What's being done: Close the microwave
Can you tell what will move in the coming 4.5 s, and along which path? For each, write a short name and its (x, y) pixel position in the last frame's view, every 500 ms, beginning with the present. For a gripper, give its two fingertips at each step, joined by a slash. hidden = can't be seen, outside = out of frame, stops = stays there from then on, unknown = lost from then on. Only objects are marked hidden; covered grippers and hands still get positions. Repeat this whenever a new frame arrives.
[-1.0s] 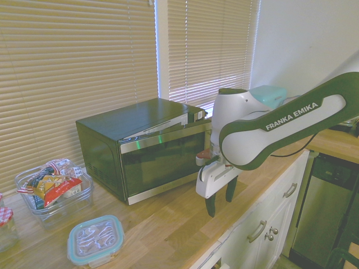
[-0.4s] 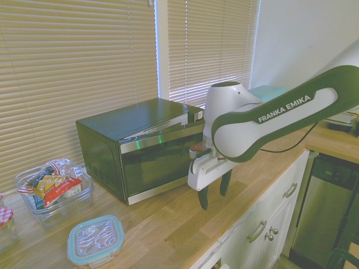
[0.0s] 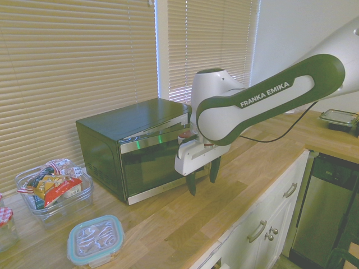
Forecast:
black and silver microwave door: (167, 161) (167, 161) (167, 161) (165, 160) (161, 158) (160, 157) stops
gripper: (211, 178)/(193, 190) (206, 162)/(188, 171) (201, 152)/(183, 159) (193, 146)/(176, 152) (187, 140)/(170, 145) (186, 138)/(169, 144) (184, 133)/(168, 139) (187, 132)/(171, 138) (203, 143)/(187, 151) (227, 166)/(212, 176)

